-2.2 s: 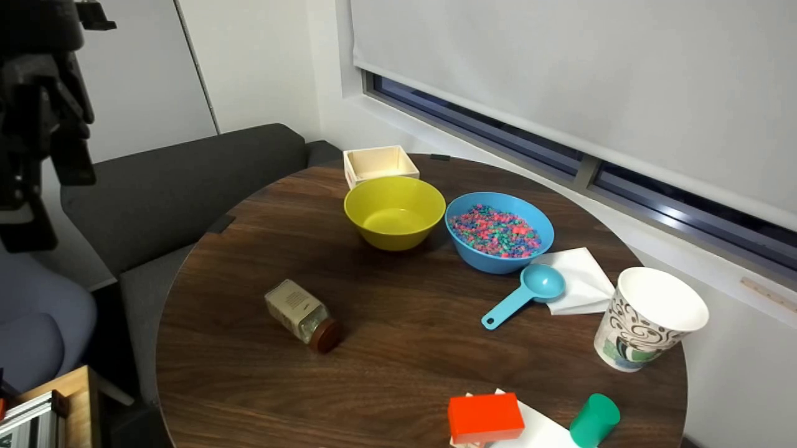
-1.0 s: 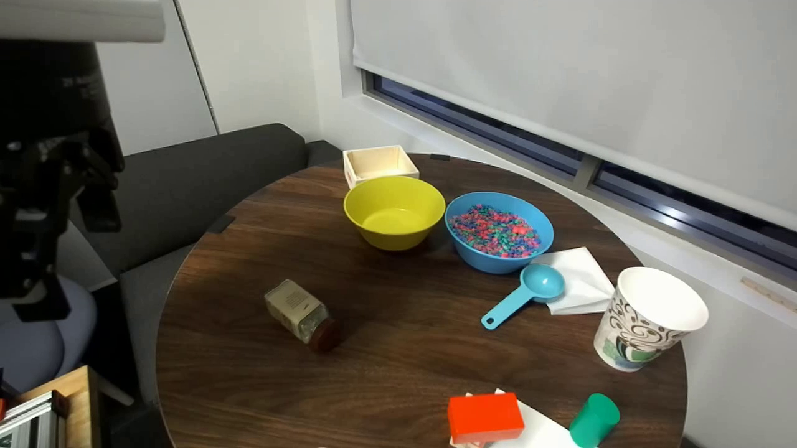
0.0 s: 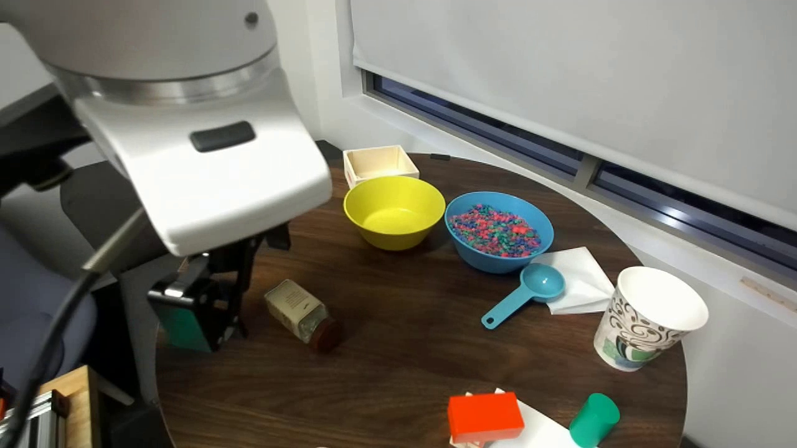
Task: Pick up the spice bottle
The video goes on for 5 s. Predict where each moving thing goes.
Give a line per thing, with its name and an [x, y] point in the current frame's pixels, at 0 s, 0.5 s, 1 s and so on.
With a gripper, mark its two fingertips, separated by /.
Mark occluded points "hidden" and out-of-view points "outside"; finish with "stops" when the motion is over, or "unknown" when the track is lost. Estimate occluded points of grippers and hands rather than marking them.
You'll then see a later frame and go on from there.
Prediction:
spice bottle with brown cap: [303, 316] [303, 316] hidden hidden hidden hidden hidden hidden hidden [314, 315] [323, 312]
gripper: [239, 335]/[280, 254] [251, 327]/[290, 249] [269, 358]/[315, 285] [291, 356]/[340, 292] [293, 355]/[342, 298] [302, 364]/[349, 308] [311, 357]/[348, 312] [315, 349]/[347, 310] [319, 343]/[342, 314] [329, 339]/[350, 308] [342, 332]/[360, 300]

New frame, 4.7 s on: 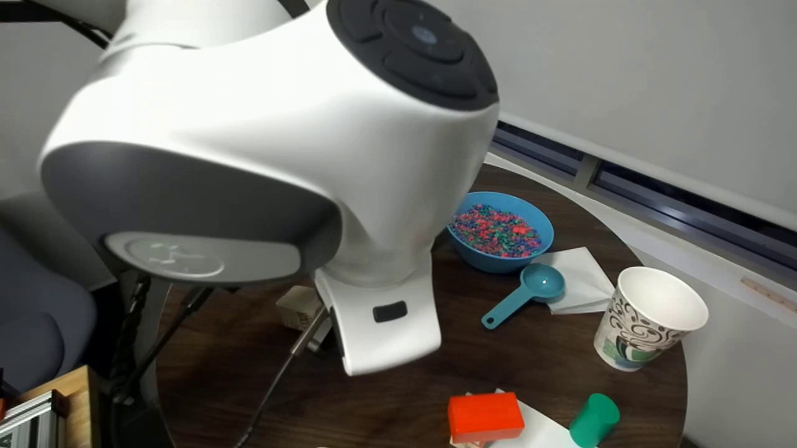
spice bottle with brown cap: [314, 315] [328, 311] [344, 292] [349, 272] [352, 264] [350, 261] [355, 275] [360, 281] stops
gripper: [333, 337]/[353, 306] [347, 330]/[364, 299] [360, 300]/[374, 272] [361, 265]/[376, 241] [360, 252]/[374, 231] [352, 252]/[369, 232] [356, 262]/[375, 243] [359, 268]/[380, 249] [358, 274]/[389, 246] [369, 260]/[412, 220] [384, 232]/[425, 181]

